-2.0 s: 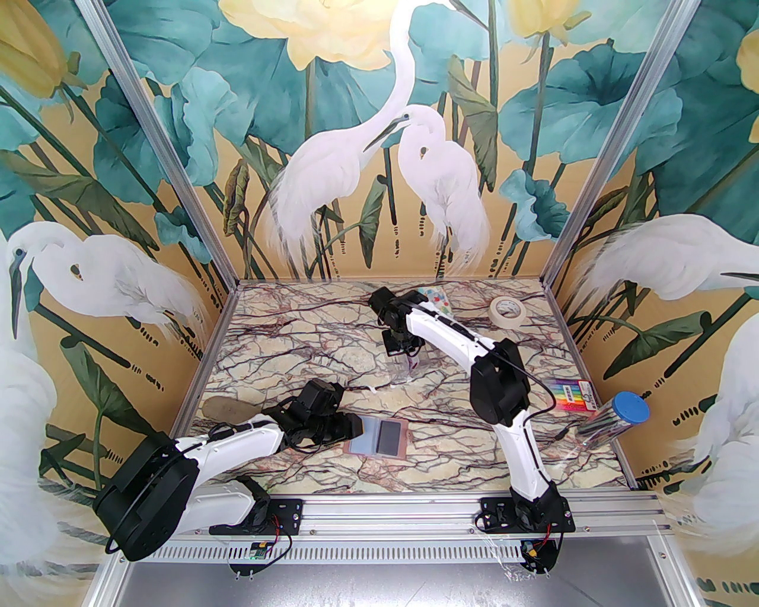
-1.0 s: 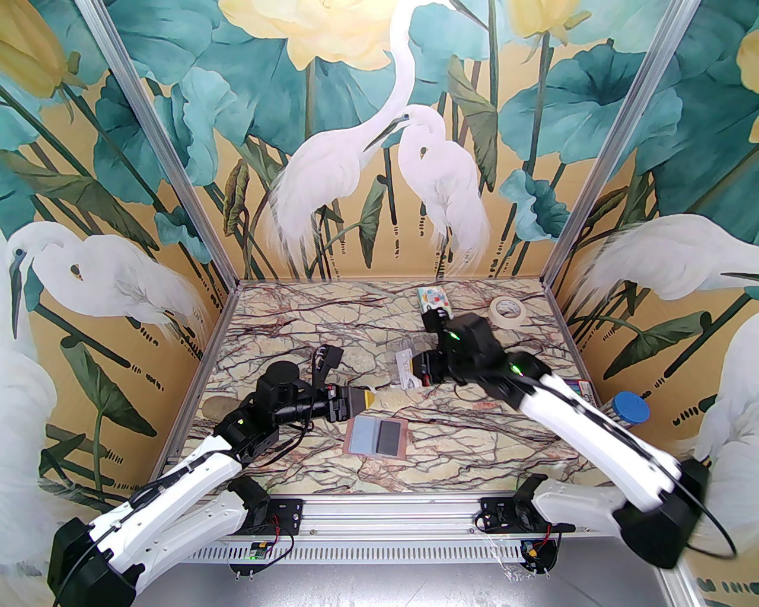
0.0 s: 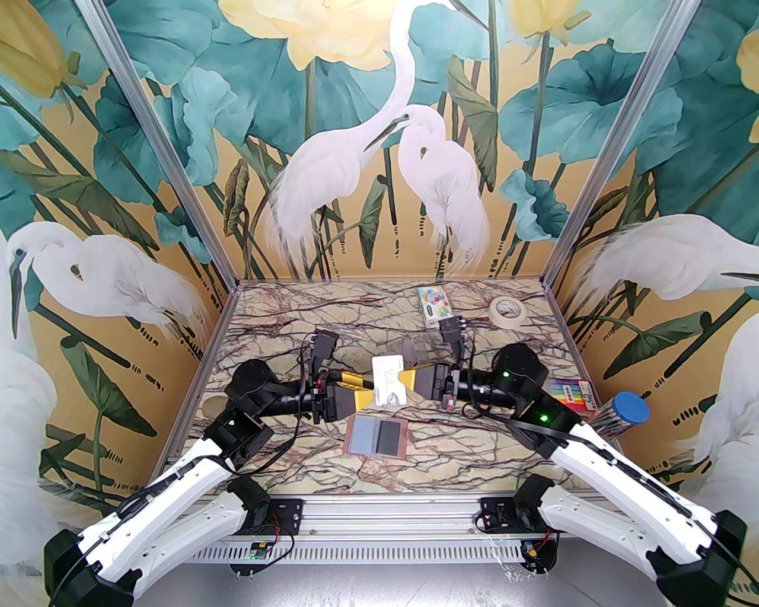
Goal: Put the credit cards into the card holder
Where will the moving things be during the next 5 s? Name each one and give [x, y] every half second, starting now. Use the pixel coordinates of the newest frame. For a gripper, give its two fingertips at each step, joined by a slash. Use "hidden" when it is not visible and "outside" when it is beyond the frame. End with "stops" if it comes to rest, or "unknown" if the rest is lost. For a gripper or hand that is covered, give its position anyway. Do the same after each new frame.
white patterned credit card: [389, 381] [382, 388] [384, 392] [384, 398] [387, 401] [390, 404] [389, 418] [385, 429] stops
left gripper: [376, 396]/[374, 385] [375, 390]/[374, 386] [377, 394]/[376, 391] [377, 398]/[376, 396] [379, 400]/[378, 393] [381, 401]/[379, 390] [367, 418]/[365, 409] [356, 430]/[355, 421] stops
right gripper: [397, 376]/[398, 378] [390, 383]/[391, 385] [393, 396]/[400, 385] [394, 398]/[400, 389] [395, 401]/[398, 395] [396, 403]/[397, 401] [394, 416]/[395, 416] [391, 426]/[392, 428] stops

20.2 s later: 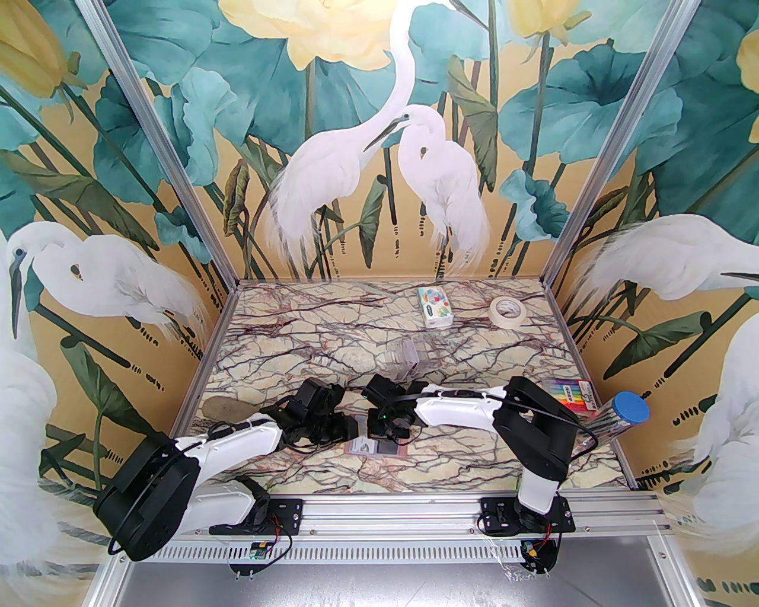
white patterned credit card: [364, 435] [364, 435] [366, 434] [376, 435] [388, 437] stops
left gripper: [358, 433]/[358, 426] [360, 433]/[360, 426] [371, 428]/[371, 419] [385, 428]/[385, 418] [392, 425]/[392, 416] [388, 425]/[387, 417] [377, 427]/[377, 419] [367, 429]/[367, 422] stops
right gripper: [372, 434]/[375, 435] [372, 434]/[375, 435] [378, 425]/[380, 427] [394, 417]/[396, 418] [402, 414]/[404, 415] [402, 410]/[405, 411] [402, 403]/[405, 404] [402, 396]/[405, 397] [402, 382]/[407, 383] [401, 363]/[408, 363] [402, 352]/[410, 351]

